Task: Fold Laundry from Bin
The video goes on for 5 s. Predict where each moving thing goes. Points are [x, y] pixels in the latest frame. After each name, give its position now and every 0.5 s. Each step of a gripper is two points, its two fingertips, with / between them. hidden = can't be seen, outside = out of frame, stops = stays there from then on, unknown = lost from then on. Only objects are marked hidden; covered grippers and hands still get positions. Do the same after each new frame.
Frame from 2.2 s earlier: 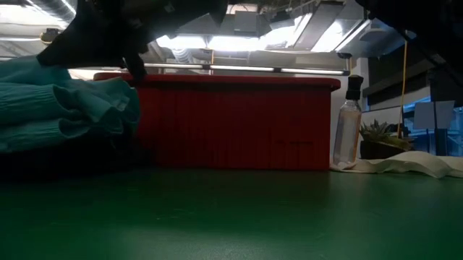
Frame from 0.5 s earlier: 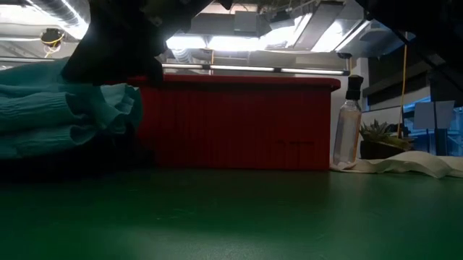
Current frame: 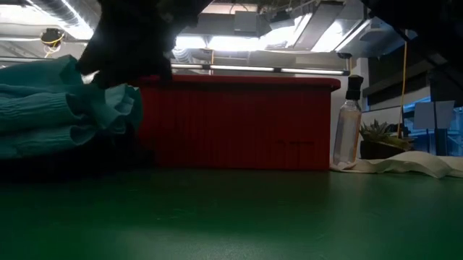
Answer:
teal garment: [65, 109] [65, 108] [65, 109] [65, 111] [70, 128] [76, 131] [74, 126] stops
right gripper: [77, 69]/[95, 86] [61, 30]/[77, 51] [57, 25]/[72, 46] [36, 34]/[55, 51] [66, 97]/[106, 108] [80, 112]/[126, 118] [78, 85]/[111, 92] [90, 68]/[105, 77] [91, 78]/[107, 88] [90, 83]/[114, 101] [83, 84]/[111, 104]

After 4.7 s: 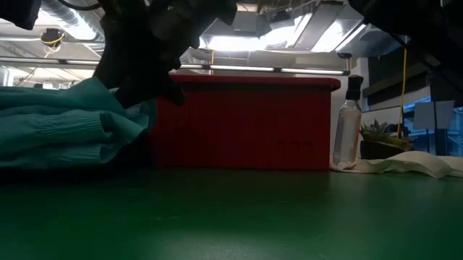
teal garment: [74, 125] [74, 125] [74, 125] [74, 124] [74, 126] [74, 130] [81, 134] stops
right gripper: [90, 84]/[117, 107] [79, 84]/[107, 102] [72, 79]/[97, 94] [77, 87]/[94, 92] [92, 86]/[106, 92] [109, 103]/[124, 109] [140, 126]/[150, 127] [132, 121]/[150, 126] [131, 56]/[143, 66] [135, 78]/[148, 88] [127, 92]/[141, 100]

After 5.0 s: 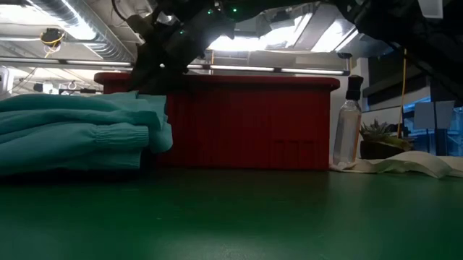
right gripper: [127, 92]/[141, 100] [126, 91]/[140, 98] [131, 96]/[143, 100] [134, 94]/[145, 98] [127, 75]/[138, 82] [115, 64]/[126, 71] [115, 124]/[129, 127] [122, 125]/[136, 128] [95, 89]/[111, 94] [50, 74]/[68, 81] [27, 90]/[42, 95]

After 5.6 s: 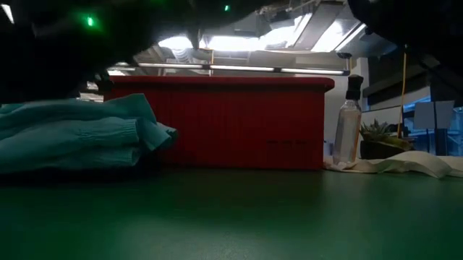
teal garment: [78, 135] [83, 144] [87, 143] [87, 140] [90, 143] [95, 145] stops
left gripper: outside outside outside [82, 98]/[86, 98] outside outside [87, 105]/[94, 105] [75, 93]/[82, 93] [61, 77]/[67, 77] [62, 110]/[71, 110] [57, 120]/[67, 120]
right gripper: [0, 108]/[11, 112] [0, 160]/[9, 158] [0, 131]/[7, 128] [0, 88]/[2, 88] [0, 139]/[9, 137] [0, 162]/[11, 157] [0, 85]/[8, 87] [57, 76]/[64, 81] [127, 90]/[136, 97] [173, 95]/[182, 97] [176, 95]/[184, 96]

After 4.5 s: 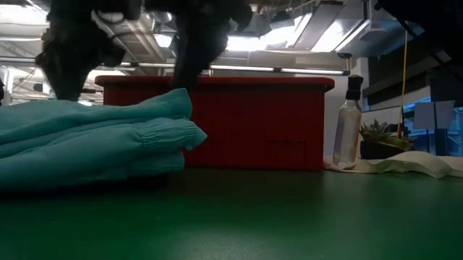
teal garment: [94, 143] [94, 143] [93, 142] [89, 137] [82, 129] [78, 121] [76, 117] [74, 118] stops
left gripper: [62, 110]/[71, 110] [57, 120]/[67, 120] [53, 130]/[62, 130] [48, 117]/[57, 117] [44, 88]/[52, 88] [54, 73]/[60, 73] [61, 68]/[67, 68] [51, 72]/[58, 72] [34, 104]/[43, 104] [25, 110]/[39, 110] [47, 89]/[60, 88]
right gripper: [173, 95]/[182, 97] [176, 95]/[184, 96] [179, 94]/[186, 96] [178, 95]/[185, 97] [174, 97]/[180, 100] [173, 97]/[178, 100] [172, 97]/[177, 100] [172, 97]/[177, 100] [168, 95]/[173, 97] [162, 90]/[168, 93] [158, 90]/[165, 93]

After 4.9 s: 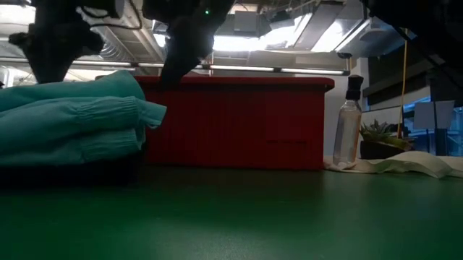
teal garment: [74, 121] [75, 120] [77, 121] [80, 123] [80, 126] [82, 131] [82, 136] [82, 133] [83, 135] [84, 141] [79, 139]
left gripper: [43, 92]/[56, 92] [62, 78]/[75, 73] [69, 63]/[81, 53] [59, 52]/[67, 42] [52, 47]/[58, 40] outside outside outside outside outside outside
right gripper: [159, 86]/[166, 89] [151, 104]/[161, 107] [157, 120]/[168, 122] [165, 116]/[175, 118] [147, 107]/[157, 110] [132, 126]/[143, 130] [135, 136]/[146, 139] [137, 103]/[145, 106] [138, 108]/[148, 111] [135, 138]/[149, 141] [104, 121]/[116, 128]

